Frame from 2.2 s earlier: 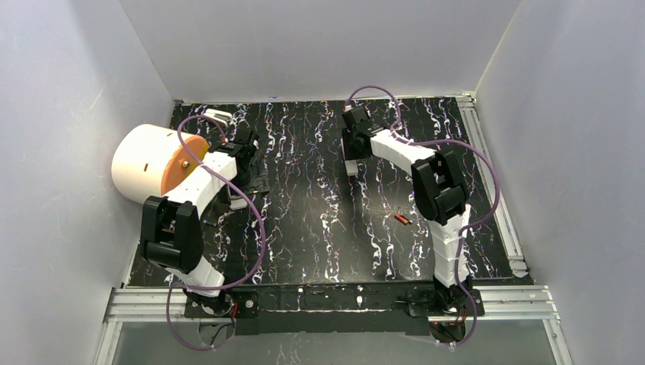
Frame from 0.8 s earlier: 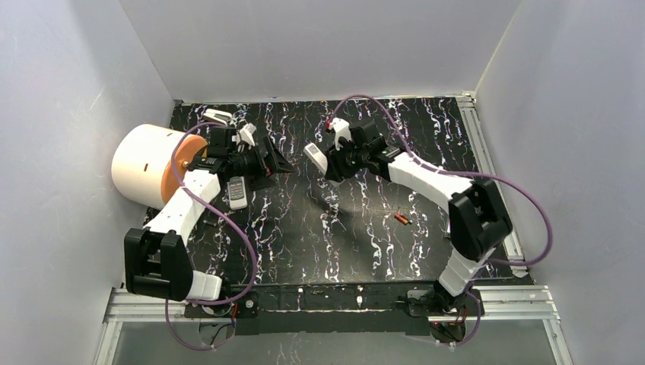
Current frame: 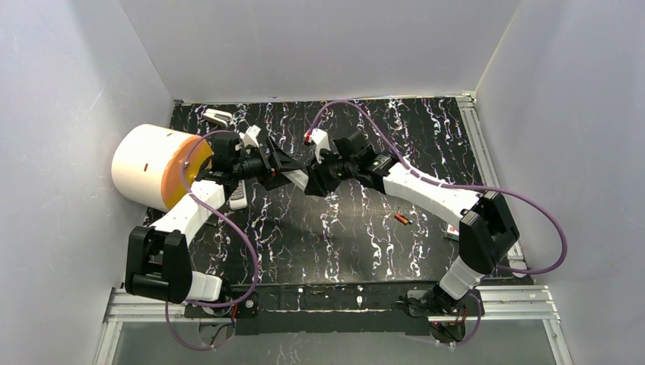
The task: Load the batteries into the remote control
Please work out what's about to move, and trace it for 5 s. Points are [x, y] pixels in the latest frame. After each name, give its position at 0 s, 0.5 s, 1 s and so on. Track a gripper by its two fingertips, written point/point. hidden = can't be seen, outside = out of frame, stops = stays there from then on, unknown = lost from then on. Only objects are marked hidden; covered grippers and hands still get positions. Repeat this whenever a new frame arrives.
slim white remote control: [298, 178] [296, 172] [305, 165] [306, 155] [306, 149] [302, 145] [293, 142] [294, 146] [303, 157] [305, 166] [312, 163]
robot's left gripper: [293, 179]/[303, 166] [297, 175]/[300, 172] [302, 165]/[304, 162] [304, 155]/[305, 152] [303, 145]/[304, 142] [303, 144]/[303, 140] [293, 140]/[293, 137] [289, 143]/[290, 139] [306, 155]/[308, 153] [306, 164]/[307, 162] [301, 169]/[307, 161]
robot's right gripper: [305, 190]/[311, 183] [303, 189]/[309, 182] [301, 174]/[317, 168] [316, 157]/[320, 165] [320, 154]/[320, 157] [318, 153]/[318, 155] [306, 147]/[307, 150] [303, 148]/[304, 151] [326, 158]/[331, 166] [311, 176]/[313, 175] [309, 174]/[310, 174]

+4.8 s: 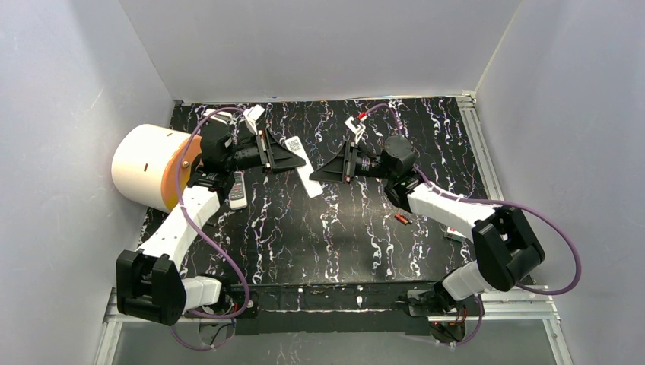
slim white remote control: [303, 166] [328, 156] [359, 173] [366, 166] stops
wide white remote control with grey keypad: [237, 191] [237, 191] [237, 191] [237, 191] [237, 191] [237, 190] [241, 189] [251, 193] [260, 196] [290, 183] [311, 172]
robot's left gripper: [305, 164]/[306, 161] [284, 182]/[301, 169] [254, 196]/[280, 184] [236, 202]/[264, 191] [223, 205]/[252, 197] [230, 202]/[253, 194] [230, 198]/[255, 189] [237, 197]/[252, 191] [259, 205]/[272, 197] [294, 187]/[302, 178] [307, 187]/[312, 182]
robot's right gripper: [309, 175]/[310, 175] [332, 164]/[334, 165] [361, 175]/[364, 177] [364, 166]/[375, 171] [374, 153]/[391, 159] [373, 162]/[388, 168] [372, 161]/[387, 167] [372, 165]/[386, 172] [338, 181]/[351, 185] [310, 186]/[319, 192] [310, 165]/[315, 175]

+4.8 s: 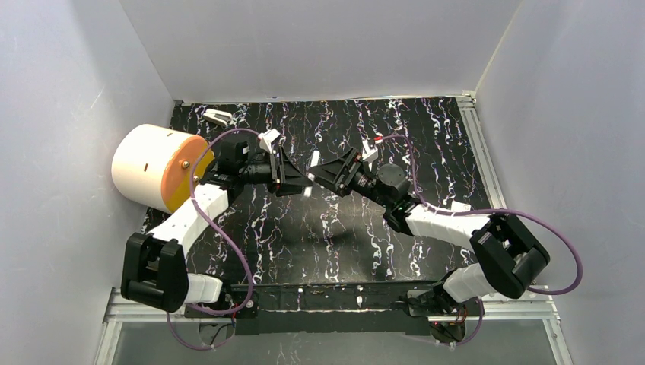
wide white remote control with grey keypad: [311, 173] [311, 169] [313, 173] [316, 188] [306, 197] [304, 197] [308, 178] [309, 159] [306, 155] stops
white battery cover: hidden hidden hidden [324, 210] [318, 211] [318, 210] [323, 192] [326, 174] [324, 169] stops
robot's left gripper: [306, 189]/[312, 182] [308, 185]/[312, 180] [303, 178]/[313, 171] [285, 171]/[299, 159] [290, 185]/[300, 175] [298, 190]/[299, 189] [298, 169]/[300, 167] [302, 153]/[303, 151] [297, 149]/[298, 147] [290, 150]/[291, 148] [290, 149]/[291, 147]
robot's right gripper: [310, 168]/[316, 178] [306, 162]/[307, 168] [305, 165]/[308, 168] [309, 189]/[320, 182] [294, 199]/[304, 185] [294, 202]/[303, 187] [315, 177]/[334, 168] [323, 158]/[326, 163] [324, 160]/[324, 161] [314, 153]/[317, 161] [319, 165]/[321, 168]

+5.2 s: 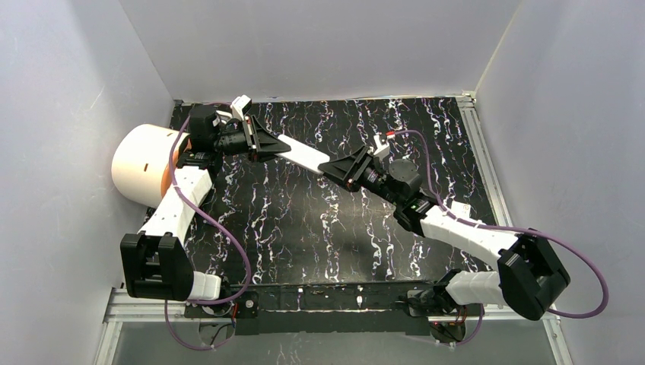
wide white remote control with grey keypad: [303, 154] [303, 157] [295, 162] [289, 168] [289, 169] [291, 166] [294, 162] [296, 160] [292, 166] [285, 174] [276, 172]
white battery cover: [322, 166] [322, 168] [320, 164] [328, 178] [328, 206] [328, 217] stops
robot's left gripper: [290, 150]/[291, 147] [289, 152]/[290, 150] [286, 158]/[287, 156] [280, 167]/[282, 165] [280, 165]/[282, 164] [281, 163]/[283, 162] [283, 157]/[285, 156] [286, 155]/[286, 155] [286, 161]/[288, 162] [285, 174]/[286, 176] [285, 174]/[286, 175]
robot's right gripper: [320, 165]/[323, 170] [320, 167]/[322, 170] [321, 167]/[321, 167] [330, 178]/[330, 178] [322, 211]/[322, 211] [331, 214]/[343, 218] [317, 178]/[325, 175] [316, 166]/[316, 166] [309, 165]/[309, 164] [307, 172]/[307, 171] [306, 170]/[309, 168]

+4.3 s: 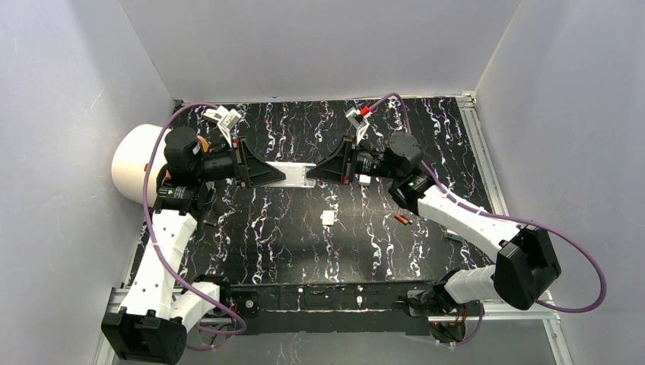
wide white remote control with grey keypad: [288, 174] [279, 173] [270, 171] [264, 171] [265, 172] [265, 172] [265, 172] [276, 168] [289, 158] [288, 148] [290, 149]
red-orange battery: [400, 219] [400, 219] [400, 219] [400, 219] [400, 219] [398, 219] [393, 218] [373, 185] [336, 140] [303, 140] [308, 141]
robot's left gripper: [284, 172]/[286, 174] [285, 174]/[286, 175] [273, 166]/[275, 165] [266, 170]/[269, 169] [267, 171]/[270, 170] [267, 171]/[270, 170] [267, 172]/[270, 171] [279, 168]/[281, 167] [287, 156]/[288, 155] [288, 148]/[289, 146] [289, 150]/[289, 148]
robot's right gripper: [307, 171]/[307, 171] [307, 171]/[307, 170] [334, 165]/[347, 163] [395, 199]/[404, 199] [397, 215]/[406, 214] [395, 217]/[400, 216] [394, 216]/[395, 216] [372, 184]/[373, 184] [332, 131]/[333, 131] [301, 135]/[302, 134] [307, 134]/[308, 134]

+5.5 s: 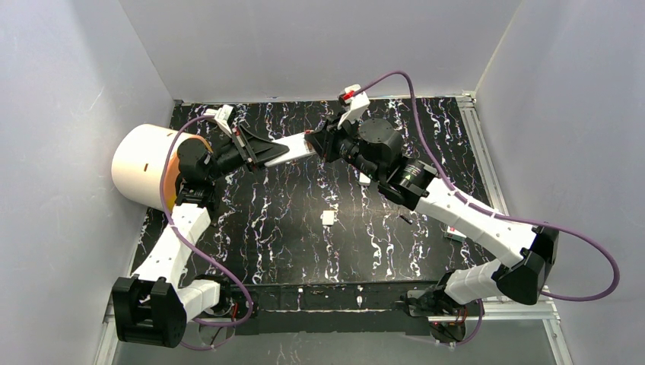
wide white remote control with grey keypad: [290, 149] [289, 148] [289, 148] [290, 147] [290, 153] [287, 167] [283, 204] [285, 217] [275, 212] [258, 201] [243, 192]
red-orange battery: [307, 141] [307, 140] [308, 140] [309, 139] [309, 146] [307, 163] [298, 210] [303, 230] [304, 233] hidden hidden
robot's left gripper: [289, 148]/[289, 147] [289, 147]/[288, 145] [289, 148]/[288, 146] [288, 147]/[288, 146] [289, 152]/[289, 151] [287, 167]/[289, 166] [286, 206]/[289, 205] [283, 219]/[288, 219] [276, 211]/[280, 211] [244, 193]/[249, 192] [241, 194]/[245, 193]
robot's right gripper: [307, 135]/[308, 135] [304, 138]/[308, 136] [302, 139]/[312, 135] [302, 136]/[313, 133] [313, 148]/[318, 145] [309, 159]/[317, 155] [322, 201]/[329, 201] [309, 220]/[319, 221] [306, 234]/[317, 235] [299, 231]/[309, 229] [305, 228]/[306, 228]

